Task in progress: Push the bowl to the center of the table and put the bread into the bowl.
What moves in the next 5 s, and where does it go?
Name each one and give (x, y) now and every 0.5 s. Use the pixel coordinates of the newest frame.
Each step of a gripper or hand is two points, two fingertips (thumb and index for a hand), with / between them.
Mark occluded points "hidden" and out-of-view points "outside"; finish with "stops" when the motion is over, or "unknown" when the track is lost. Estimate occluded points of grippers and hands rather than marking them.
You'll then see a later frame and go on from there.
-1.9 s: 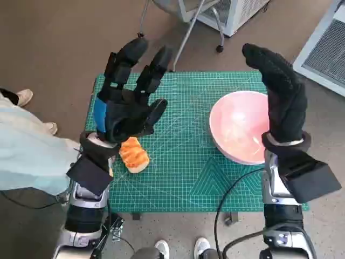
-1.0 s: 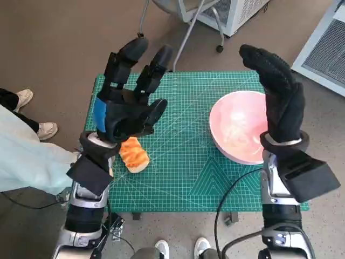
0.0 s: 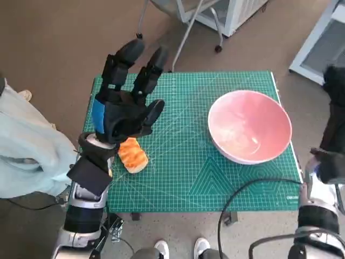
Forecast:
pink bowl: (251, 127) (251, 127) (251, 127) (237, 128) (220, 126) (207, 124) (202, 123) stops
left gripper: (162, 101)/(142, 41) (161, 102)/(141, 43) (160, 103)/(140, 44) (156, 106)/(135, 48) (149, 108)/(125, 50) (140, 112)/(114, 53) (128, 117)/(104, 57) (118, 131)/(114, 76) (111, 148)/(132, 101) (110, 158)/(141, 121) (111, 163)/(146, 134)
hand on the right: (344, 100)/(327, 70) (334, 107)/(314, 89) (323, 114)/(301, 108) (305, 107)/(283, 101) (290, 98)/(267, 92) (283, 88)/(260, 82) (287, 76)/(264, 71) (298, 70)/(264, 55) (308, 71)/(257, 43) (303, 79)/(247, 48) (298, 86)/(243, 54)

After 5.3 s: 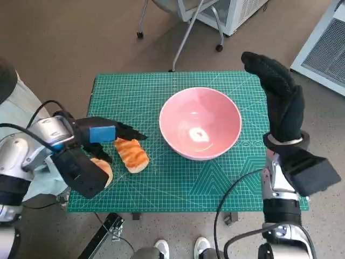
oblong striped bread: (132, 152) (131, 151) (131, 150) (129, 148) (126, 131) (140, 87) (176, 96) (198, 103) (199, 117) (196, 131) (195, 128)
left gripper: (112, 161)/(147, 138) (115, 161)/(147, 141) (119, 160)/(147, 145) (121, 158)/(146, 147) (117, 142)/(143, 127) (130, 102)/(159, 78) (165, 109)/(195, 89) (187, 115)/(217, 98) (189, 118)/(220, 97) (187, 113)/(222, 86) (161, 116)/(196, 81)
hand on the right: (299, 87)/(245, 55) (301, 88)/(246, 56) (302, 89)/(247, 57) (303, 90)/(248, 58) (304, 89)/(248, 58) (306, 88)/(249, 57) (308, 89)/(250, 56) (310, 90)/(251, 56) (312, 93)/(252, 58) stops

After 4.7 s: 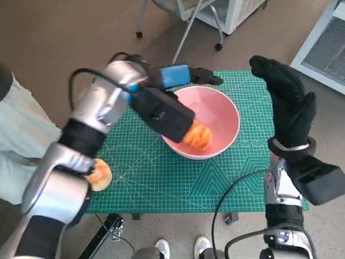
round bread bun: (97, 174) (97, 174) (97, 174) (97, 174) (97, 174) (97, 174) (97, 169) (97, 171) (99, 148) (118, 119) (161, 91)
left gripper: (186, 110)/(222, 81) (144, 120)/(178, 80) (93, 137)/(123, 92) (88, 163)/(117, 118) (86, 181)/(113, 139) (88, 189)/(115, 155) (92, 189)/(117, 160) (93, 185)/(117, 169) (96, 162)/(119, 148) (115, 135)/(137, 121) (155, 110)/(178, 96)
hand on the right: (312, 94)/(253, 59) (314, 93)/(253, 57) (309, 91)/(248, 58) (304, 90)/(244, 58) (301, 90)/(240, 59) (303, 90)/(243, 58) (306, 89)/(244, 57) stops

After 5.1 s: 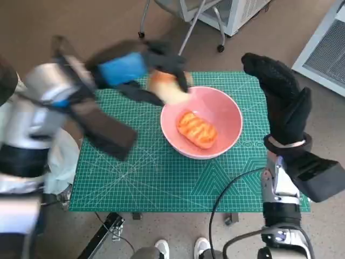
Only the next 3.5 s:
round bread bun: (170, 86) (187, 99) (199, 113) (208, 127) (214, 135) stops
left gripper: (163, 105)/(187, 91) (182, 114)/(205, 102) (192, 118)/(218, 101) (198, 118)/(228, 91) (198, 112)/(227, 72) (182, 99)/(186, 41) (170, 101)/(153, 37) (165, 99)/(140, 34)
hand on the right: (308, 89)/(245, 56) (314, 91)/(251, 56) (317, 91)/(254, 55) (318, 92)/(256, 55) (322, 89)/(259, 52) (330, 79)/(265, 41) (330, 72)/(264, 34) (326, 67)/(260, 32)

